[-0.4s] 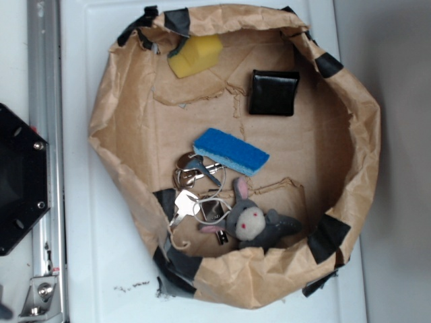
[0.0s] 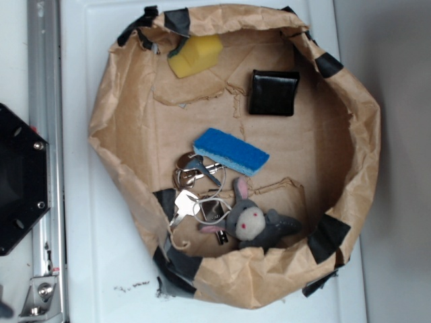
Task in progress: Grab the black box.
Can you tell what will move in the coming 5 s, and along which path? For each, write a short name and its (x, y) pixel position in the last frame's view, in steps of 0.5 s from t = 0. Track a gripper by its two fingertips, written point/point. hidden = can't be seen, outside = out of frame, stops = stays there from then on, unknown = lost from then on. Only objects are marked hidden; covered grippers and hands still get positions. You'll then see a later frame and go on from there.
robot's right gripper: outside (86, 143)/(91, 246) (195, 125)/(196, 208) (228, 103)/(227, 175) (229, 103)/(228, 175) (235, 103)/(226, 167) (253, 94)/(246, 156) (258, 86)/(251, 147) (244, 69)/(239, 131) (245, 51)/(243, 113) (256, 65)/(256, 123)

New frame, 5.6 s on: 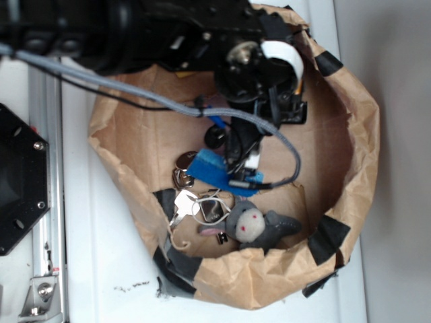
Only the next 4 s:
black box: (284, 101) (282, 99) hidden hidden hidden hidden hidden (277, 111) (276, 111)
blue sponge: (224, 173) (242, 129) (244, 123) (244, 122) (243, 124) (242, 126) (236, 128) (224, 131) (222, 131)
robot's right gripper: (259, 95)/(250, 154) (256, 102)/(244, 163) (262, 95)/(256, 156) (291, 69)/(294, 130) (294, 62)/(296, 122) (287, 62)/(285, 119) (275, 80)/(273, 126) (265, 96)/(263, 134) (244, 99)/(241, 145)

